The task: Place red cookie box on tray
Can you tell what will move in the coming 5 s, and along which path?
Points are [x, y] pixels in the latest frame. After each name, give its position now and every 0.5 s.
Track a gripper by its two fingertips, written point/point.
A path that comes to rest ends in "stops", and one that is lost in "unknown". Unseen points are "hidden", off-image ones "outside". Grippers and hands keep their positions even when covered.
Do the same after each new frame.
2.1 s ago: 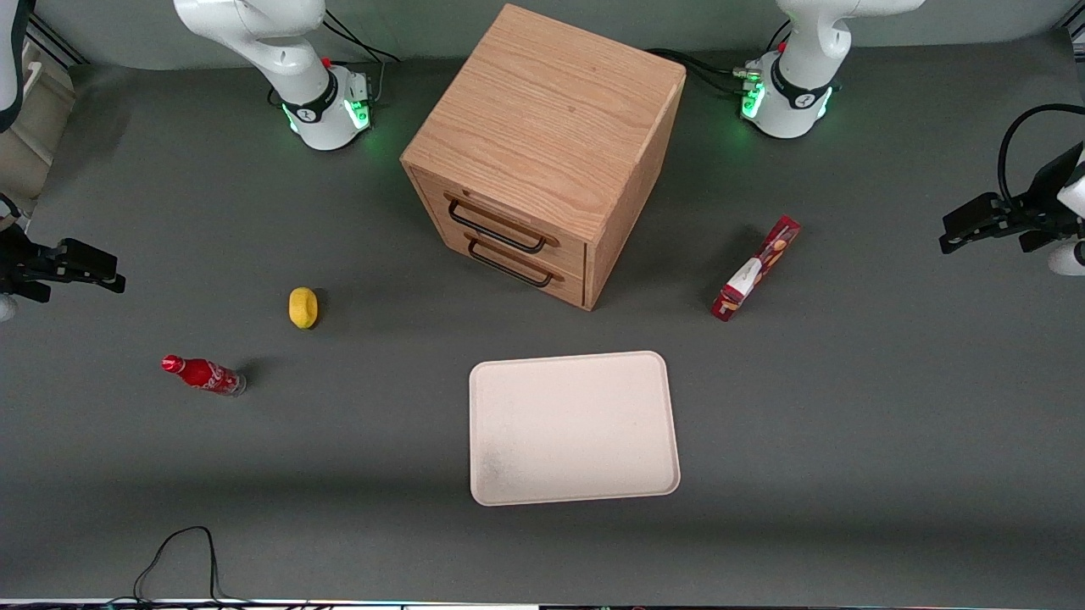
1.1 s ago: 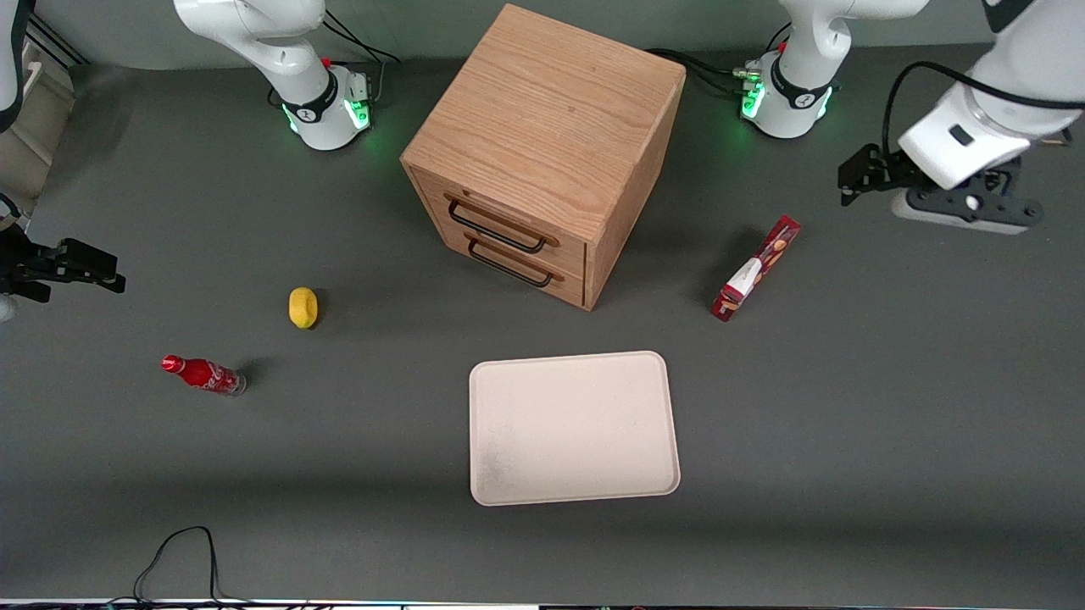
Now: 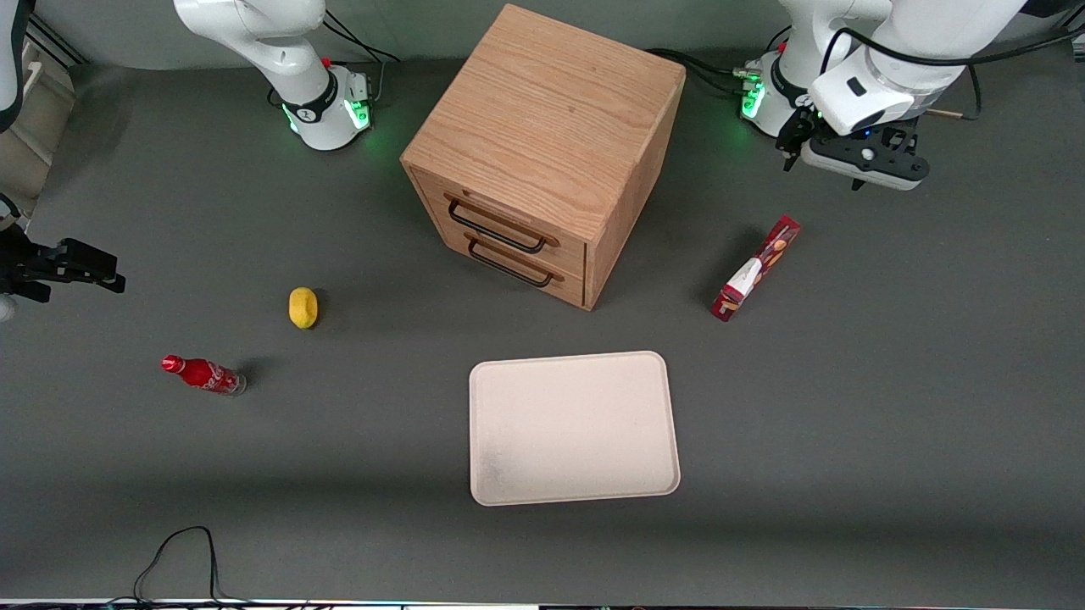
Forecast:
red cookie box: [756, 268] [756, 268] [756, 268] [756, 268] [756, 268] [756, 268] [756, 268] [759, 264] [769, 259] [803, 237] [839, 214]
gripper: [789, 167]/[852, 183] [787, 169]/[844, 196] [764, 209]/[813, 233] [750, 230]/[794, 253] [739, 248]/[781, 271] [733, 257]/[773, 279] [737, 255]/[769, 273] [756, 258]/[758, 259] [765, 254]/[766, 255] [814, 214]/[816, 215] [839, 204]/[841, 204]

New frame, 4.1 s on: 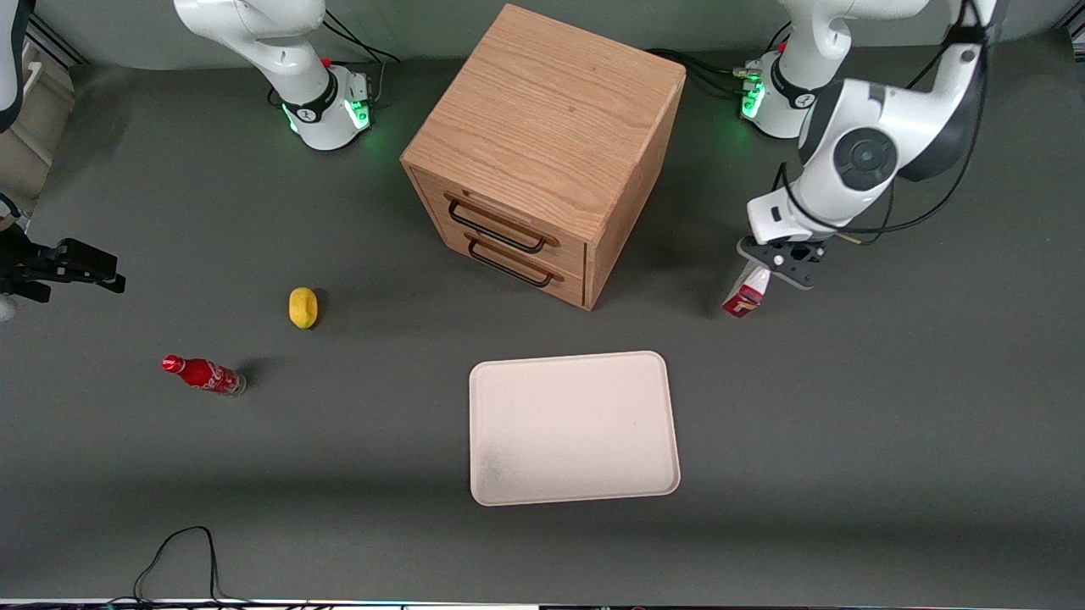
red cookie box: [771, 258] [811, 232] [826, 229] [764, 299] [704, 367] [685, 387] [665, 407] [659, 413] stops
gripper: [772, 250]/[774, 251] [825, 204]/[827, 205] [838, 215]/[839, 216] [800, 309]/[802, 309] [701, 361]/[703, 361] [684, 379]/[686, 379] [663, 405]/[664, 405] [656, 407]/[657, 407] [651, 409]/[661, 408] [642, 401]/[692, 396] [665, 313]/[730, 307]

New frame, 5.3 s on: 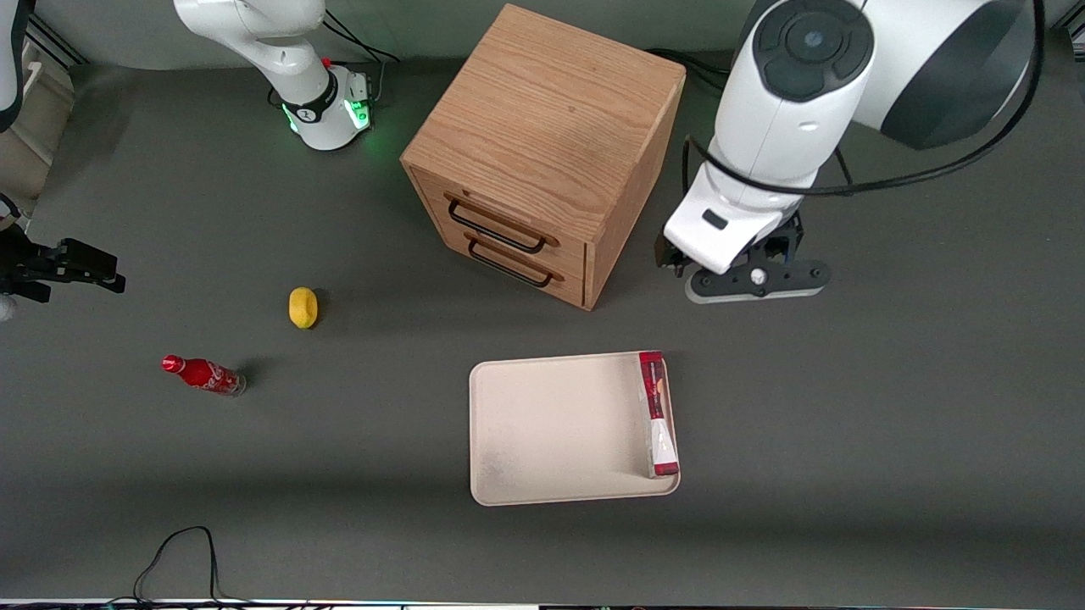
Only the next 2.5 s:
gripper: [681, 271]/[752, 265] [793, 254]/[864, 248] [921, 241]/[993, 236] [932, 256]/[1003, 252] [936, 252]/[1007, 247] [934, 242]/[1006, 238]

